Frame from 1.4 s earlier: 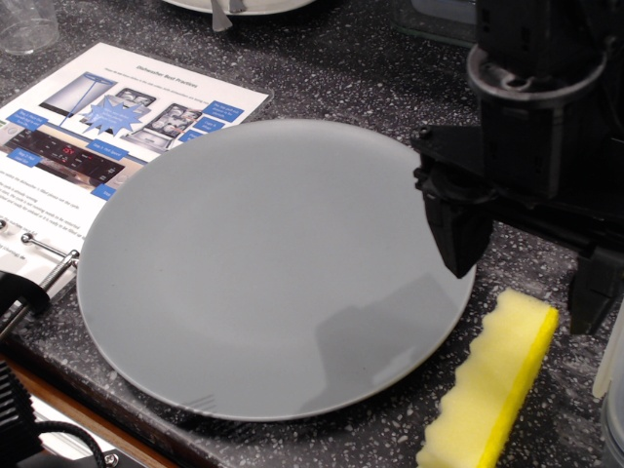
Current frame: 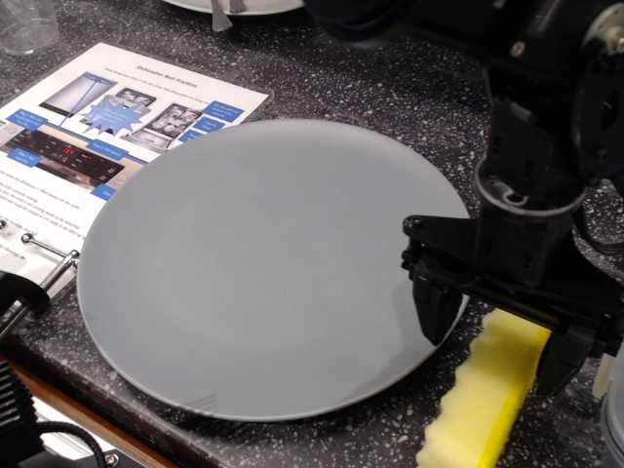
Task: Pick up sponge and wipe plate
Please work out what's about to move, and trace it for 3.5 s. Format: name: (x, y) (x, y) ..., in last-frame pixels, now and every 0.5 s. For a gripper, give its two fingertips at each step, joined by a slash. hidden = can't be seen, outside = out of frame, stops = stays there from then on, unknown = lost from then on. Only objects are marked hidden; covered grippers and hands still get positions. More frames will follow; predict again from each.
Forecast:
yellow sponge: (487, 390) (468, 398) (455, 317) (401, 288) (347, 259) (279, 228) (202, 196) (166, 205)
black robot gripper: (436, 345)/(546, 395) (437, 375)/(507, 405) (441, 280)/(483, 298) (386, 254)/(423, 272) (332, 228)/(363, 246) (263, 200)/(290, 217) (184, 170)/(209, 186) (149, 178)/(174, 194)

